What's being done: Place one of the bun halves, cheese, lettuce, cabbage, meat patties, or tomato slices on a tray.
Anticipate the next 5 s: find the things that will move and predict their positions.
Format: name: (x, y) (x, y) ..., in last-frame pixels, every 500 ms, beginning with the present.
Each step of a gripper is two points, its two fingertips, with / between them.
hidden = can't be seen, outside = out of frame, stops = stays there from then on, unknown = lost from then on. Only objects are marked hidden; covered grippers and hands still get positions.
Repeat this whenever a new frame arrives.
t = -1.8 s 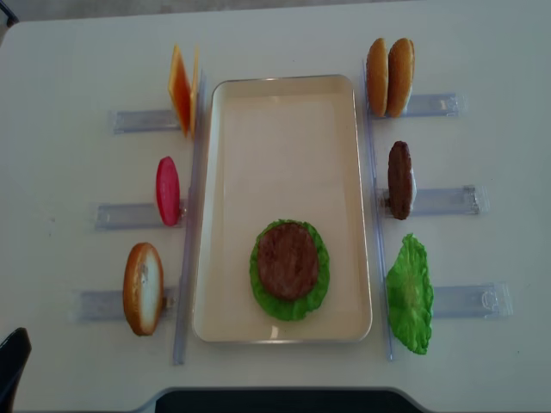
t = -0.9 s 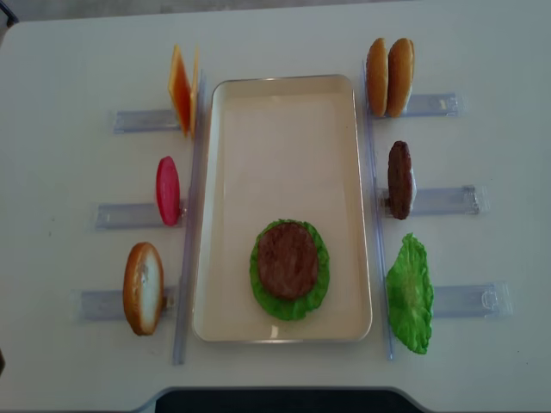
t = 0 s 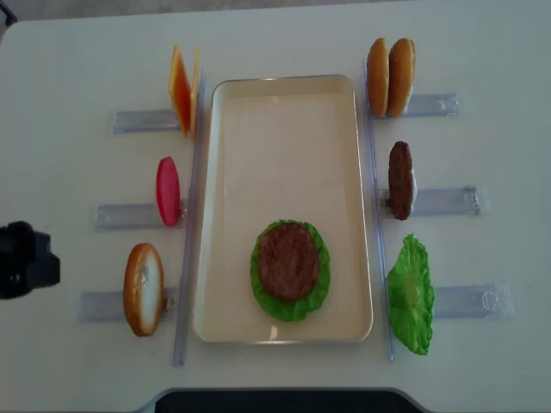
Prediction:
yellow cheese slice: (195, 92) (195, 92) (195, 92) (195, 92) (195, 92) (195, 92) (195, 92) (194, 92) (193, 92) (192, 93) (189, 76)
black robot gripper: (28, 282)/(59, 271) (33, 142)/(69, 130) (59, 41)/(92, 32) (73, 40)/(105, 30) (135, 56)/(165, 50) (178, 67)/(207, 64) (173, 69)/(203, 66) (177, 78)/(205, 77) (179, 84)/(203, 83) (181, 90)/(202, 89) (181, 76)/(197, 75)

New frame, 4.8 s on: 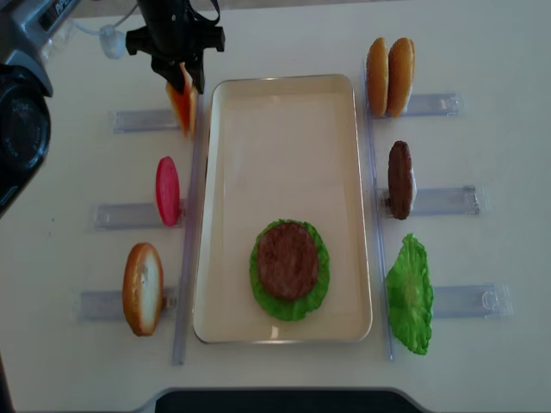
yellow cheese slice: (191, 93) (187, 59) (183, 24) (169, 26) (148, 52) (123, 92) (89, 180) (93, 208) (133, 191) (182, 181) (270, 202)
black robot gripper: (182, 93)/(201, 92) (179, 57)/(193, 56) (175, 21)/(186, 20) (160, 22)/(170, 20) (138, 48)/(148, 44) (112, 89)/(123, 85) (80, 185)/(87, 181) (85, 216)/(92, 212) (123, 198)/(130, 194) (171, 187)/(178, 183) (262, 205)/(268, 202)

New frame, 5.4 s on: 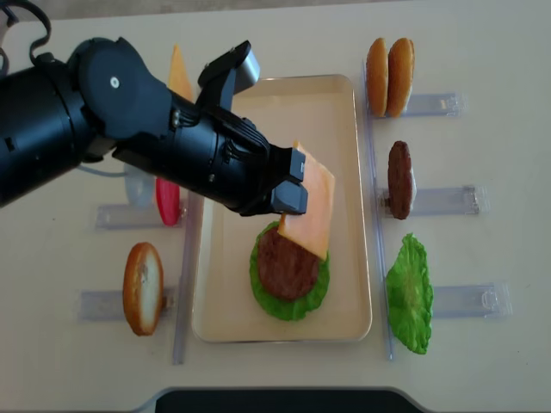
yellow cheese slice: (307, 201) (313, 196) (308, 207) (294, 230) (284, 243) (281, 238) (281, 249) (280, 251) (280, 249) (282, 234) (282, 235)
black robot gripper: (299, 205)/(307, 200) (302, 201)/(308, 196) (295, 213)/(301, 208) (281, 237)/(286, 232) (270, 250)/(274, 245) (265, 245)/(270, 239) (267, 255)/(271, 250) (266, 258)/(271, 253) (266, 256)/(271, 251) (268, 242)/(272, 237) (268, 243)/(272, 238)

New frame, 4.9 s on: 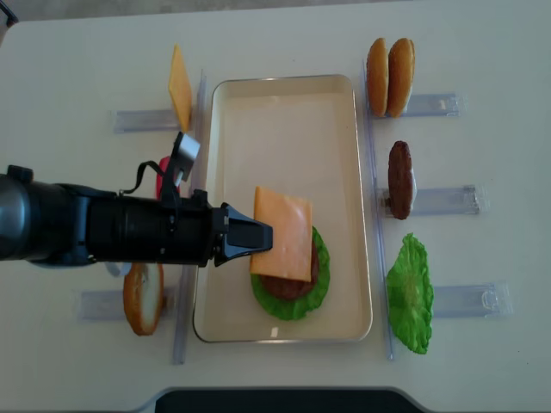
yellow cheese slice: (282, 234) (283, 242) (282, 248) (279, 252) stops
black robot gripper: (268, 242)/(272, 237) (270, 249)/(274, 244) (260, 247)/(267, 235) (240, 232)/(249, 210) (220, 214)/(231, 192) (148, 197)/(173, 185) (84, 197)/(119, 193) (33, 208)/(69, 204) (18, 204)/(53, 197) (1, 260)/(25, 252) (0, 344)/(17, 336)

